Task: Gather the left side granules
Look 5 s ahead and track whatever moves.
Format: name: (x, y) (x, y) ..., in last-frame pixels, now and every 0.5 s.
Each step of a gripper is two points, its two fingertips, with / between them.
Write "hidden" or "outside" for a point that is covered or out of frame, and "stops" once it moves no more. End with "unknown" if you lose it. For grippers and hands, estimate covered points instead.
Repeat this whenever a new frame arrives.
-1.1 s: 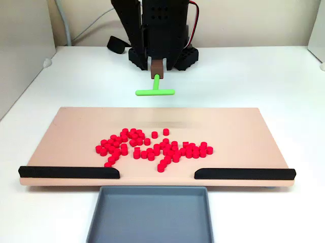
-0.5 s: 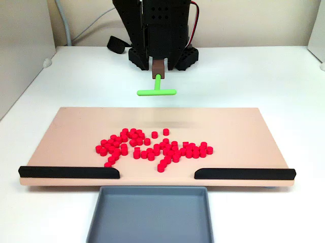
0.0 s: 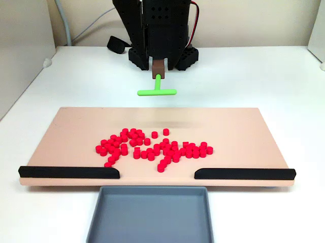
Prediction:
green T-shaped pusher with brown handle: (158, 80) (157, 80) (160, 81) (169, 81) (181, 83) (196, 86) (212, 90) (225, 101) (237, 114) (247, 127) (246, 139)
gripper: (149, 69)/(160, 69) (149, 69)/(160, 69) (151, 69)/(162, 69) (162, 69)/(172, 70) (187, 71)/(196, 73) (205, 72)/(212, 76) (227, 80)/(232, 85) (241, 92)/(245, 98) (263, 102)/(267, 107) (269, 116)/(273, 123) (265, 131)/(269, 138)

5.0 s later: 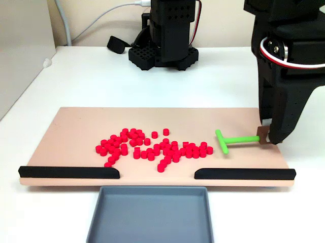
green T-shaped pusher with brown handle: (246, 139) (242, 148) (236, 149) (229, 150) (219, 152) (216, 153) (224, 140) (218, 88) (174, 61) (155, 61) (156, 66)
cluster of red granules: (180, 152) (180, 152) (180, 152) (177, 152) (173, 152) stops
gripper: (265, 131)/(269, 138) (263, 141)/(266, 148) (253, 144)/(256, 152) (242, 147)/(244, 155) (231, 149)/(233, 157) (227, 149)/(229, 157) (243, 136)/(247, 144) (238, 82)/(243, 87) (180, 49)/(189, 52) (142, 45)/(153, 46) (148, 55)/(160, 55)

